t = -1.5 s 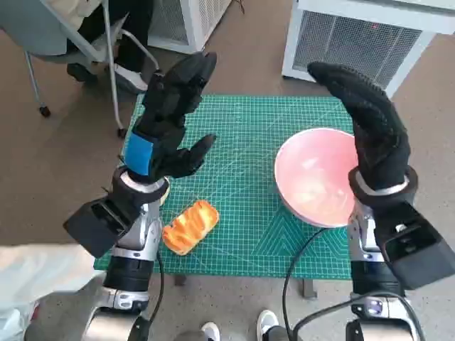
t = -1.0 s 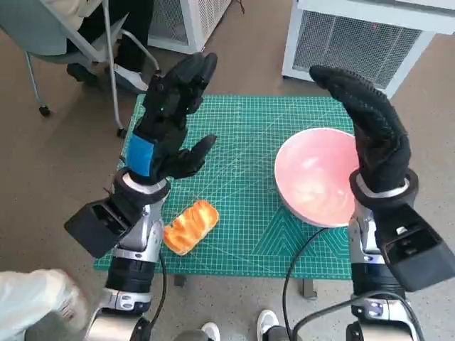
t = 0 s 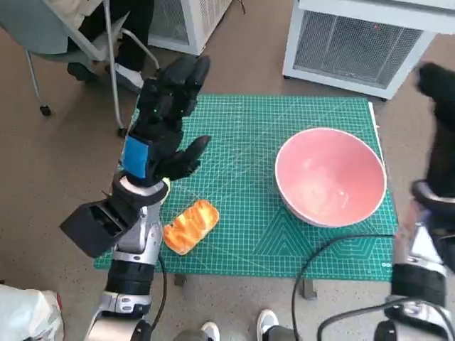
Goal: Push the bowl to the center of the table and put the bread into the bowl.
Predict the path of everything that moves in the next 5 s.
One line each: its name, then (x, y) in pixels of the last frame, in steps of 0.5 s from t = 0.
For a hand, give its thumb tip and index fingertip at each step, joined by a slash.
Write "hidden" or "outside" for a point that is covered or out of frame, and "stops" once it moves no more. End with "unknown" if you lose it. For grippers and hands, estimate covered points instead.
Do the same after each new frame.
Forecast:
pink bowl: (330, 178) (330, 178) (330, 178) (319, 174) (300, 169) (277, 167) (261, 167) (257, 167) stops
hand on the left: (208, 138)/(206, 59) (200, 138)/(197, 62) (192, 138)/(187, 65) (179, 142)/(171, 69) (162, 149)/(150, 74) (150, 158)/(135, 83) (147, 168)/(130, 98) (155, 186)/(139, 123) (168, 205)/(162, 147) (184, 221)/(182, 168) (200, 237)/(203, 188)
hand on the right: (453, 114)/(422, 70) (453, 126)/(422, 97) (452, 137)/(421, 123) (427, 138)/(397, 133) (385, 132)/(357, 130) (354, 120)/(326, 121) (343, 106)/(315, 107) (363, 83)/(326, 75) (391, 73)/(337, 47) (399, 99)/(335, 60) (407, 125)/(333, 72)

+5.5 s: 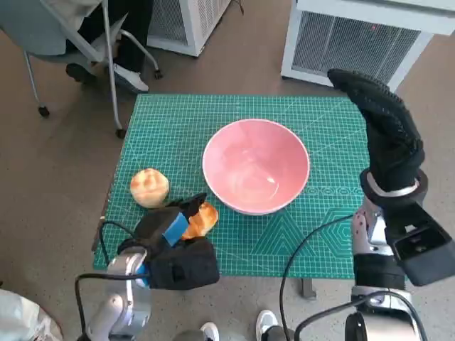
oblong golden bread: (191, 227) (189, 225) (176, 221) (188, 189) (218, 140) (243, 109) (251, 154) (255, 173) (256, 178) stops
hand on the left: (203, 239)/(205, 195) (206, 234)/(205, 195) (192, 232)/(191, 193) (203, 206)/(206, 162) (231, 163)/(239, 112) (254, 136)/(268, 83) (254, 172)/(279, 135) (250, 176)/(282, 131) (219, 155)/(250, 92) (141, 157)/(158, 94) (130, 177)/(148, 122)
hand on the right: (405, 128)/(331, 74) (405, 129)/(331, 75) (404, 131)/(331, 79) (403, 132)/(330, 80) (402, 133)/(328, 81) (402, 133)/(327, 81) (405, 134)/(328, 81) (414, 139)/(332, 78) (413, 141)/(331, 80) stops

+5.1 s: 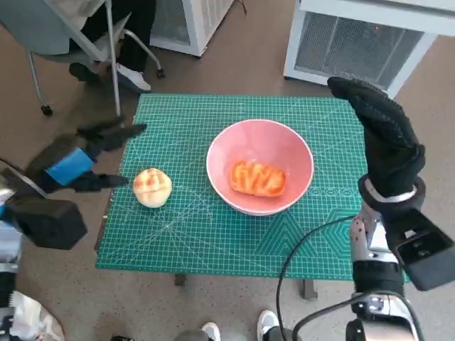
round bread bun: (151, 188) (151, 188) (151, 188) (149, 185) (148, 182) (159, 126) (225, 123) (246, 134) (257, 148) (261, 153) (261, 153)
hand on the left: (127, 181)/(146, 127) (136, 190)/(156, 143) (151, 198)/(168, 157) (151, 194)/(166, 160) (151, 190)/(165, 163) (162, 141)/(175, 110) (225, 138)/(243, 108) (245, 142)/(266, 104) (254, 147)/(278, 99) (257, 129)/(266, 60) (238, 117)/(232, 42)
hand on the right: (414, 143)/(331, 82) (417, 143)/(330, 82) (420, 144)/(331, 81) (418, 143)/(330, 81) (416, 142)/(329, 81) (412, 140)/(328, 81) (410, 140)/(324, 82) (412, 141)/(328, 81) (416, 142)/(333, 79) (427, 140)/(342, 73) (440, 115)/(346, 49)

